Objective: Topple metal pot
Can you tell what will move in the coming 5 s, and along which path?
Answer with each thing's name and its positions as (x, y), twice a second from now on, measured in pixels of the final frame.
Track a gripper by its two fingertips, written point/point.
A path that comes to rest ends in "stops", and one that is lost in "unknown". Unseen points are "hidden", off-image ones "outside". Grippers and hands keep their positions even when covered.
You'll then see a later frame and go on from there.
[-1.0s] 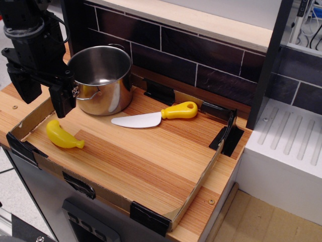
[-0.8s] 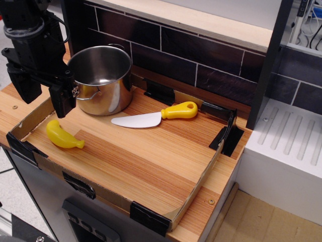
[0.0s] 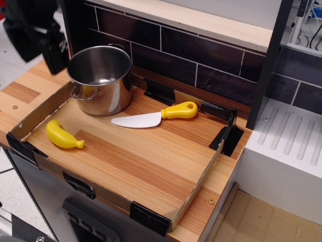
metal pot: (101, 81) (101, 81) (101, 81) (101, 81) (101, 81) (100, 79) (93, 64) (89, 62) (99, 70) (124, 95) (143, 122)
black robot gripper: (29, 59)/(56, 72) (47, 48)/(73, 62) (70, 48)/(96, 63) (77, 53)/(99, 64) (80, 56)/(100, 68) (79, 59)/(84, 62) (73, 40)/(77, 42) (68, 36)/(72, 39) (73, 45)/(78, 48) (102, 68)/(107, 71) (127, 99)/(131, 102)

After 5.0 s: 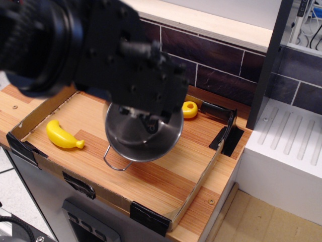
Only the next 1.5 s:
metal pot: (143, 122) (141, 125) (142, 133) (149, 135)
black robot gripper: (127, 99)/(131, 102) (131, 108)/(136, 111) (136, 119)/(140, 124) (140, 127)/(144, 132)

